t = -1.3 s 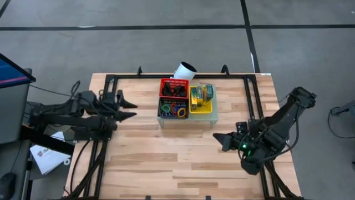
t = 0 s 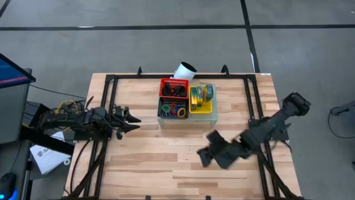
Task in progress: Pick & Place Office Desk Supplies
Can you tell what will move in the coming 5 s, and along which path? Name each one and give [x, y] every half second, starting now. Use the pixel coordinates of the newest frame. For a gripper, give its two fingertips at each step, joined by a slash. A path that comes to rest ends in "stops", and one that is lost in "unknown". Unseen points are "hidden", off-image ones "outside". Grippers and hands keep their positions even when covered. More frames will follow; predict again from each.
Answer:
robot's right gripper: [197, 153]/[199, 152] [189, 136]/[189, 133] [210, 134]/[210, 132] [222, 127]/[221, 125] [227, 123]/[226, 120] [223, 123]/[223, 121] stops

